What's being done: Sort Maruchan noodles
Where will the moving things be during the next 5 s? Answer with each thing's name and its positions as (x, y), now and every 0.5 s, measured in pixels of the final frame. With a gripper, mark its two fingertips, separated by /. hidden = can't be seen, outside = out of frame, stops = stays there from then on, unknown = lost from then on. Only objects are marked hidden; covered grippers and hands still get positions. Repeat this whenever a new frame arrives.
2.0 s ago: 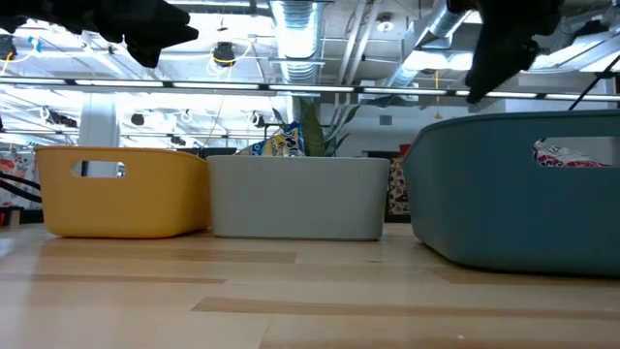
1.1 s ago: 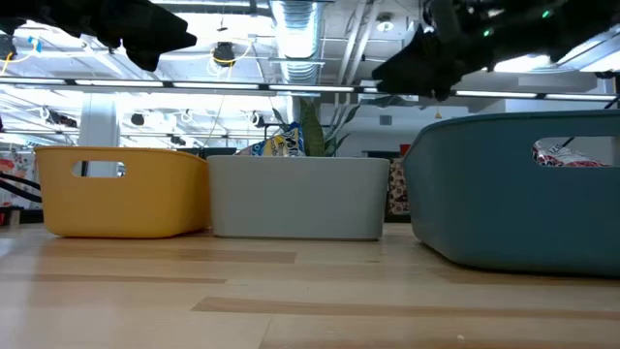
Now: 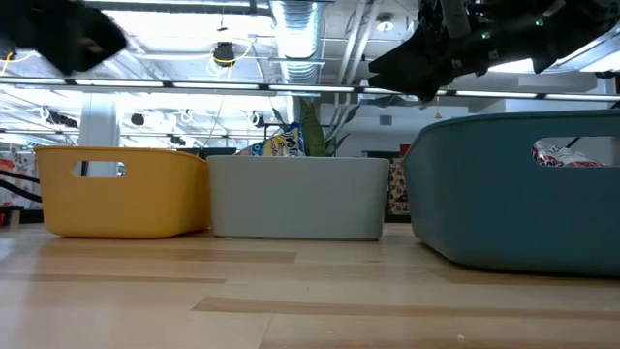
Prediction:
red and yellow Maruchan noodle packet: hidden hidden hidden (1, 219) (5, 215) (29, 226) (29, 226) (34, 226) (41, 223) (60, 220) (95, 221)
robot's left gripper: (63, 67)/(19, 43) outside outside outside outside (77, 4)/(77, 4) (28, 92)/outside outside outside (56, 139)/(56, 139) (137, 26)/(137, 26)
robot's right gripper: (370, 68)/(370, 82) (370, 73)/(371, 86) (370, 73)/(371, 87) (372, 78)/(372, 91) (372, 82)/(372, 95) (372, 82)/(372, 94) (374, 88)/(374, 100) stops

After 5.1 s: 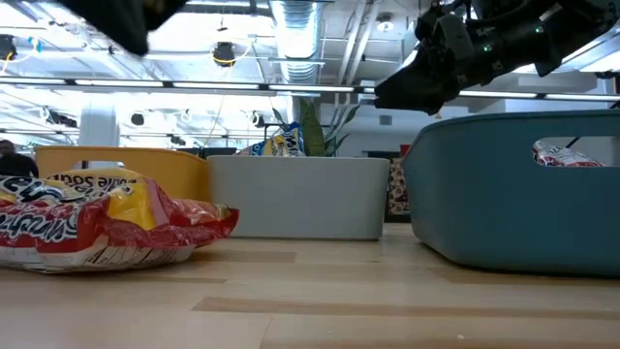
red and yellow Maruchan noodle packet: (102, 221) (102, 221) (105, 223) (119, 191) (133, 160) (231, 55) (370, 20) (509, 29) (528, 124) stops
robot's left gripper: (138, 55)/(138, 55) (98, 155)/(51, 139) (143, 204)/(69, 210) (140, 257)/(128, 262) (147, 180)/(146, 180) (250, 47)/(249, 47) outside (503, 2)/(503, 1) (488, 75)/(497, 71) (368, 4)/outside (221, 50)/(221, 50)
robot's right gripper: (375, 92)/(376, 104) (376, 94)/(376, 105) (377, 96)/(377, 107) (377, 98)/(378, 110) (377, 98)/(378, 109) (372, 82)/(373, 95) (377, 42)/(377, 58) (385, 37)/(384, 54) (385, 38)/(384, 55) (389, 66)/(391, 79) (396, 78)/(400, 91)

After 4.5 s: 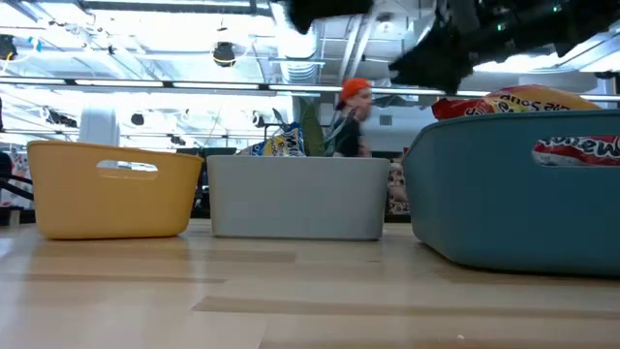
yellow plastic bin: (114, 190) (114, 190) (114, 190) (119, 191) (124, 191) (129, 192) stops
robot's left gripper: (368, 4)/outside (221, 50)/(221, 50) (152, 128)/(152, 128) outside (61, 171)/(61, 171) (118, 173)/(118, 173) (154, 125)/(154, 125) (192, 32)/(192, 32) outside outside outside
robot's right gripper: (389, 66)/(391, 79) (396, 78)/(400, 91) (396, 80)/(400, 93) (396, 80)/(401, 93) (396, 80)/(401, 93) (396, 80)/(401, 93) (397, 77)/(403, 93) (495, 120)/(494, 120) (510, 122)/(510, 122) (488, 131)/(488, 131) (353, 76)/(353, 77)

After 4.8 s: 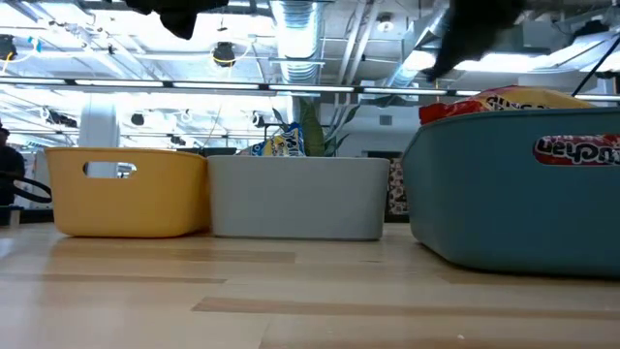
robot's left gripper: outside outside outside (211, 16)/(211, 16) (62, 50)/(18, 3) outside outside outside outside outside outside
robot's right gripper: (430, 84)/(430, 85) (286, 117)/(287, 118) (303, 179)/(303, 179) (317, 115)/(319, 117) (328, 115)/(330, 116) (328, 115)/(329, 115) (330, 119)/(331, 119) (332, 124)/(334, 124) (332, 123)/(334, 124) (332, 123)/(333, 124) (335, 106)/(336, 107)

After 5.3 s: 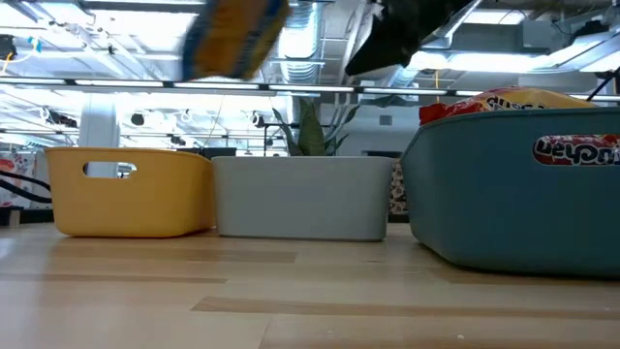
blue and yellow pasta bag: (234, 31) (342, 48) (346, 93) (368, 126) (386, 139) (386, 139) (384, 138) (371, 137) (353, 143) (357, 149) (353, 165)
robot's left gripper: outside (338, 11)/(338, 11) (340, 57)/(340, 57) (358, 101)/(357, 103) (316, 84)/(307, 86) (254, 75)/(251, 75) (211, 30)/(211, 30) (211, 33)/(211, 33) (211, 37)/(211, 37) stops
robot's right gripper: (348, 72)/(349, 73) (372, 73)/(373, 74) (385, 62)/(387, 62) (389, 65)/(390, 65) (392, 68)/(393, 68) (420, 94)/(421, 94) (444, 118)/(444, 118) (414, 139)/(415, 139) (400, 154)/(400, 154) (393, 110)/(393, 110) (381, 155)/(381, 156)

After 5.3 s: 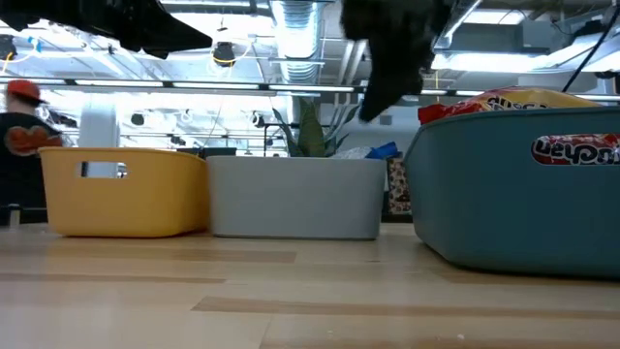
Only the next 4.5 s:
robot's left gripper: (210, 39)/(210, 39) (209, 38)/(209, 38) (209, 35)/(209, 35) (204, 49)/(204, 49) (197, 59)/(197, 59) (198, 59)/(198, 59) (198, 59)/(198, 59) (198, 55)/(198, 55) (181, 16)/(181, 16) (179, 12)/(179, 12)
robot's right gripper: (371, 124)/(372, 125) (490, 112)/(490, 112) outside outside outside outside outside outside outside outside

